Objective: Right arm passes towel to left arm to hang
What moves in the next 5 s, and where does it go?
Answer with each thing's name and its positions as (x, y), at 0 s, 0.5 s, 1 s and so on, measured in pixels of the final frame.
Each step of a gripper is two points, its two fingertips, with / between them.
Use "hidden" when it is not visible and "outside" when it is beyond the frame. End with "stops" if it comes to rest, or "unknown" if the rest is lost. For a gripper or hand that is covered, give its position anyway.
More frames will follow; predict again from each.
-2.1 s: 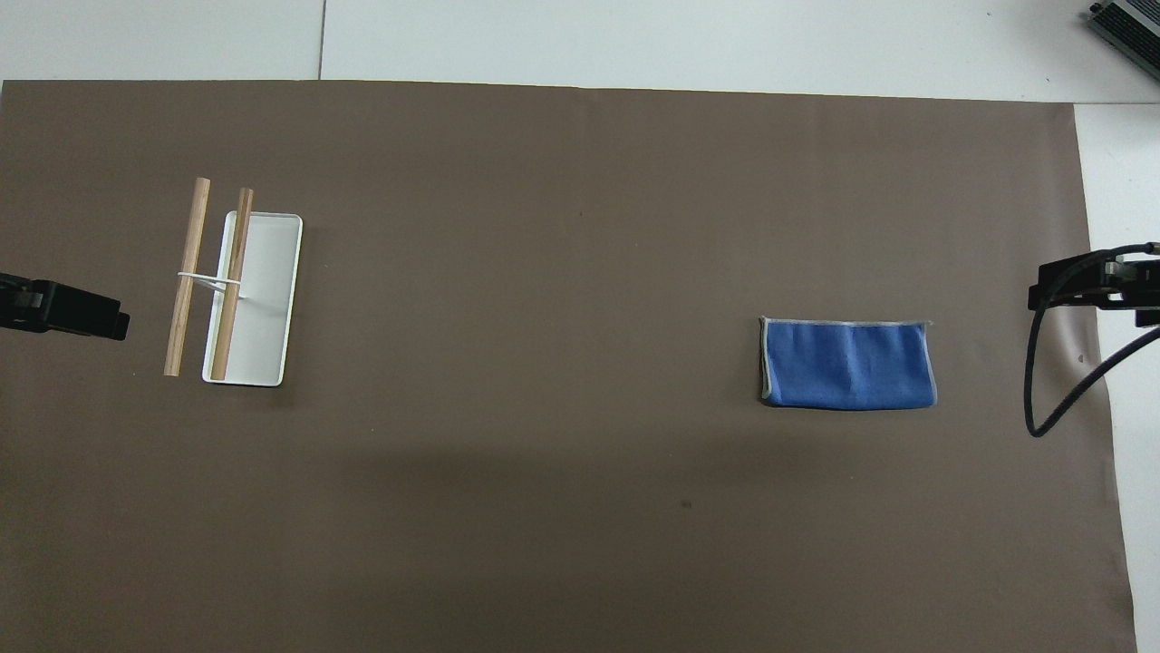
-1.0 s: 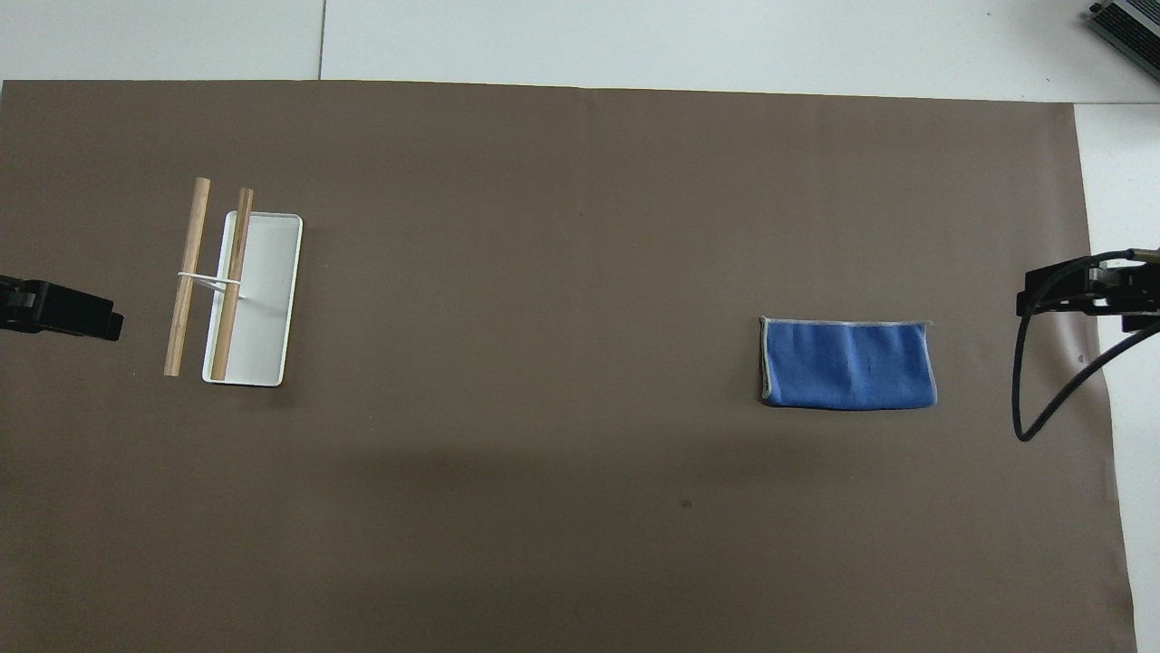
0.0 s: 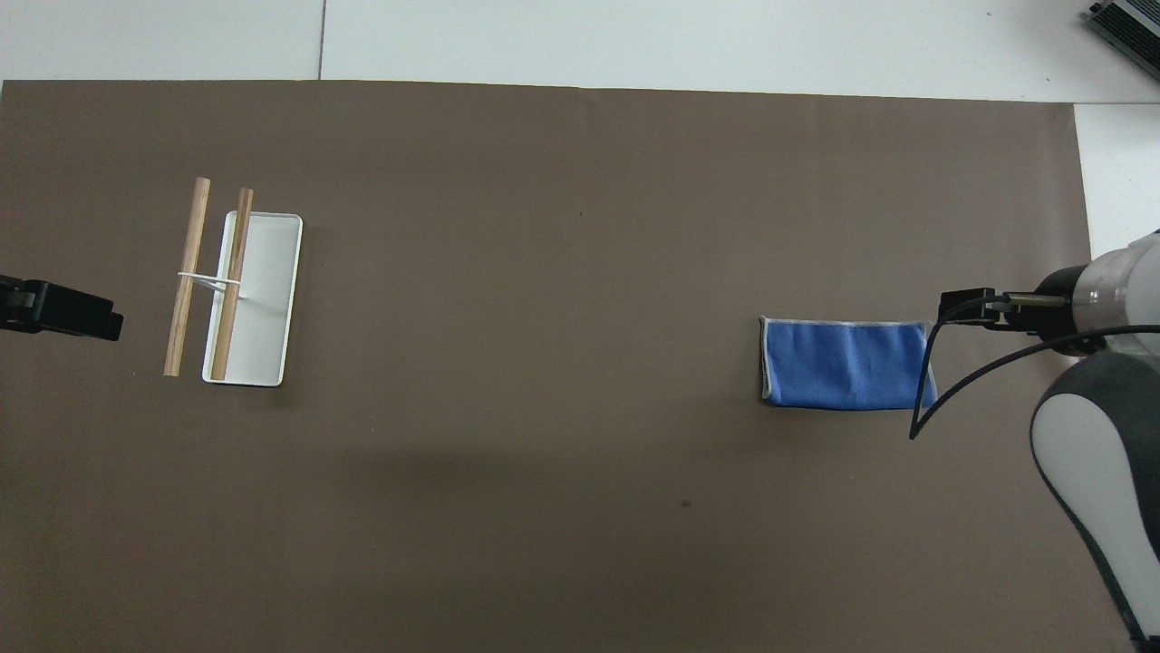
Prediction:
blue towel: (848, 365) (848, 365) (848, 365) (848, 365) (846, 362) (834, 351) (794, 315) (740, 293) (687, 288) (639, 285) (607, 281)
robot's left gripper: (108, 326)/(1, 314) (108, 326)/(1, 314) (108, 326)/(1, 314) (108, 326)/(1, 314) (108, 326)/(1, 314) (108, 326)/(1, 314) (108, 326)/(1, 314) (108, 326)/(1, 314) (109, 326)/(1, 315) (172, 309)/(67, 306) (317, 259)/(235, 305)
robot's right gripper: (1026, 328)/(943, 317) (933, 331)/(865, 323) (885, 339)/(822, 336) (871, 350)/(810, 348) (843, 352)/(813, 352) (829, 349)/(827, 349) (798, 299)/(795, 299) (752, 264)/(750, 264) (704, 270)/(703, 270) (657, 266)/(657, 265) (628, 261)/(627, 259)

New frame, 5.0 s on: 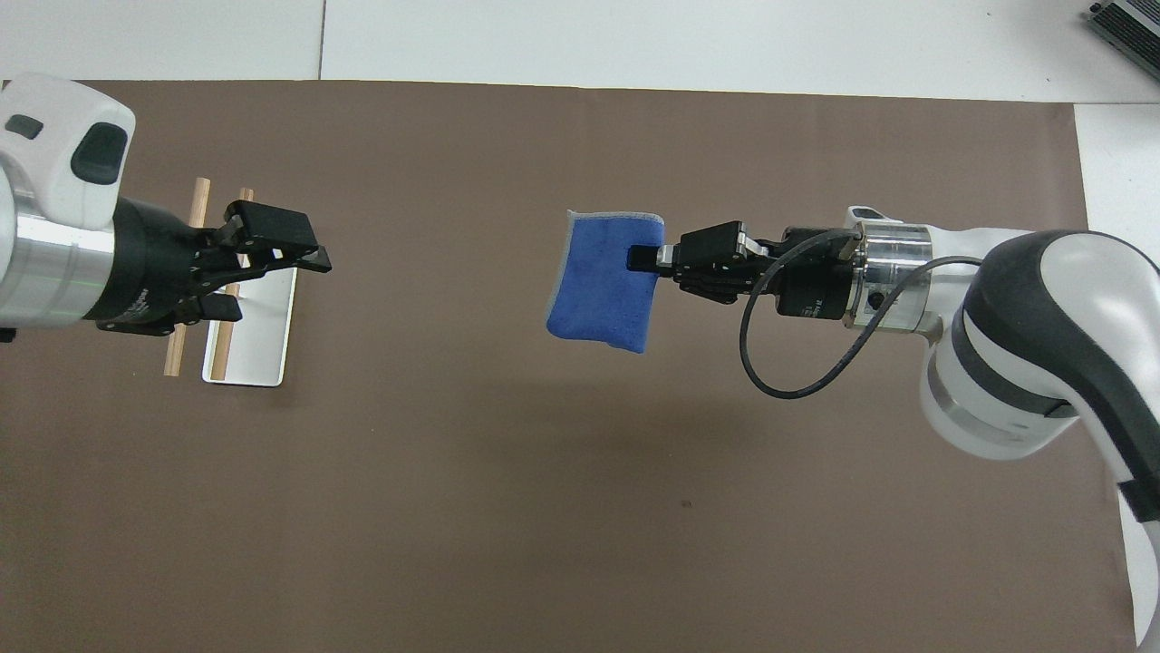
blue towel: (605, 281) (543, 288) (535, 283) (535, 283) (535, 283) (537, 276) (537, 270) (533, 267) (501, 268) (459, 270) (389, 239)
robot's left gripper: (323, 258)/(241, 305) (438, 256)/(386, 338) (463, 276)/(446, 368) (488, 269)/(490, 362) (503, 236)/(515, 326) (503, 233)/(514, 297) (503, 255)/(504, 262) (493, 250)/(493, 252) (457, 231)/(457, 233) (421, 216)/(422, 218) (352, 190)/(353, 192)
robot's right gripper: (626, 261)/(626, 260) (565, 269)/(564, 268) (558, 263)/(558, 261) (558, 263)/(558, 261) (558, 263)/(558, 261) (558, 260)/(558, 258) (558, 256)/(558, 255) (558, 256)/(558, 255) (586, 247)/(582, 212) (676, 252)/(639, 214) (803, 243)/(745, 223)

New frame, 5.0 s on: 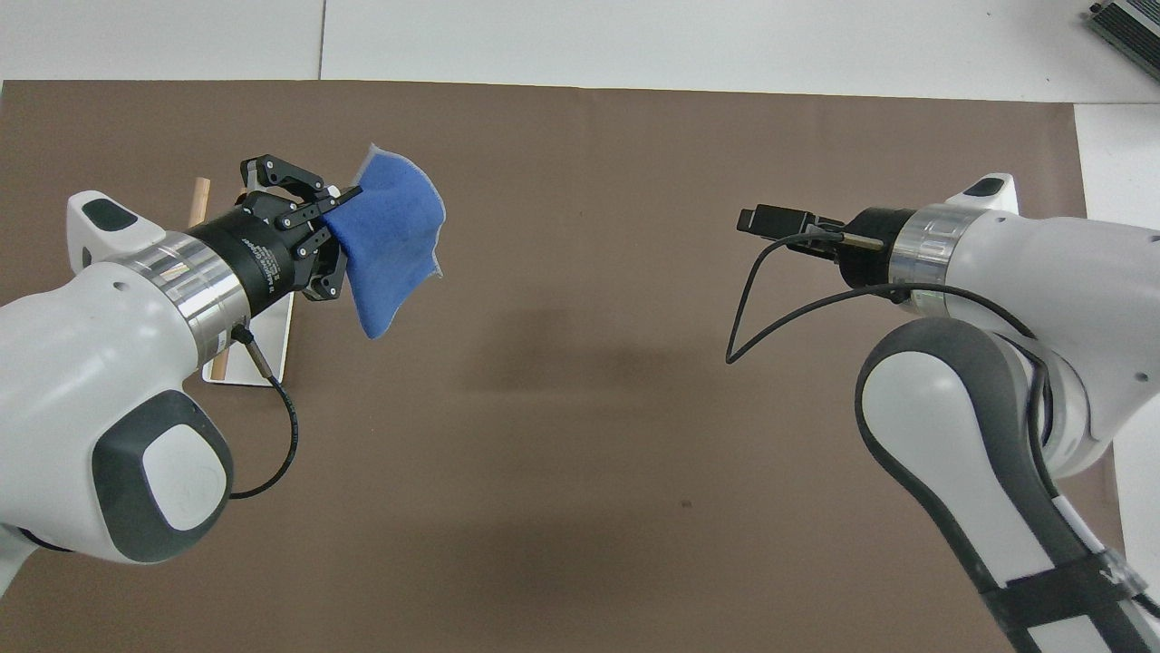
blue towel: (386, 238) (336, 229) (258, 234) (226, 247) (203, 253) (197, 255) (228, 252) stops
robot's left gripper: (349, 189)/(350, 192) (285, 178)/(286, 180) (202, 187)/(204, 189) (171, 202)/(173, 204) (112, 213)/(114, 214) (89, 225)/(101, 234) (52, 243)/(111, 291) (11, 239)/(78, 293) (60, 195)/(117, 264) (177, 187)/(205, 269) (190, 180)/(164, 256)
robot's right gripper: (808, 243)/(748, 225) (906, 261)/(830, 252) (992, 274)/(905, 263) (1077, 292)/(983, 278) outside/(1064, 299) (1156, 312)/(1055, 303) (1140, 323)/(1041, 315) stops

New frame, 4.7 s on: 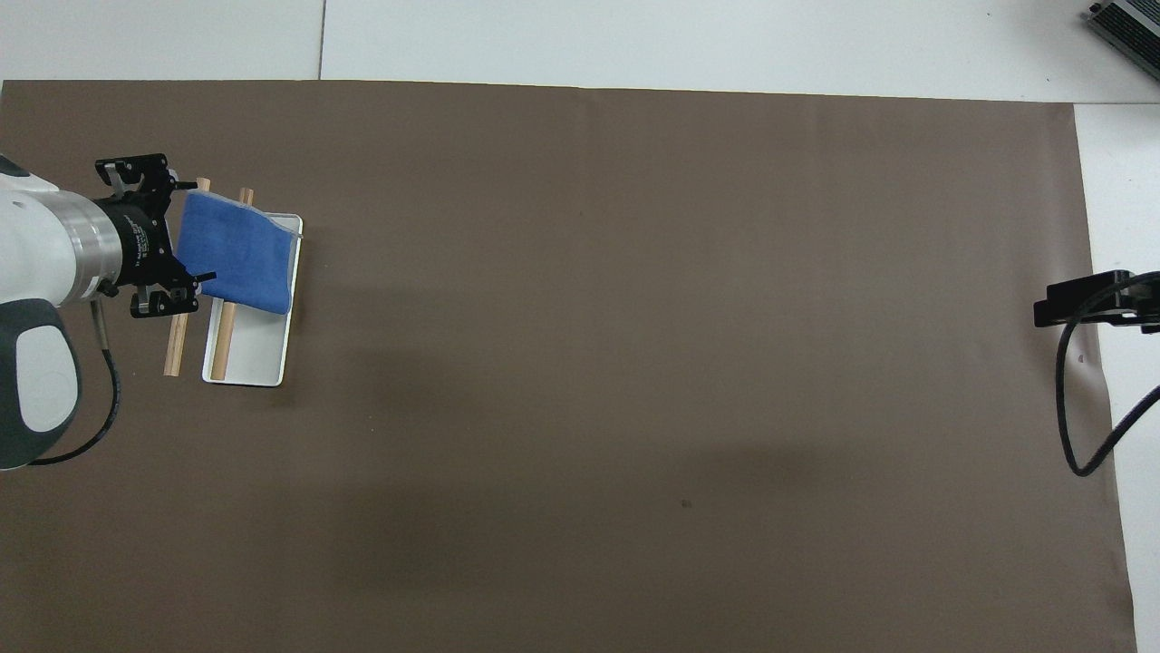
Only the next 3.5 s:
robot's left gripper: (186, 187)/(204, 269) (177, 175)/(136, 245) (145, 173)/(56, 199) (103, 163)/outside (105, 256)/outside (110, 293)/(3, 279) (103, 293)/outside (106, 305)/outside

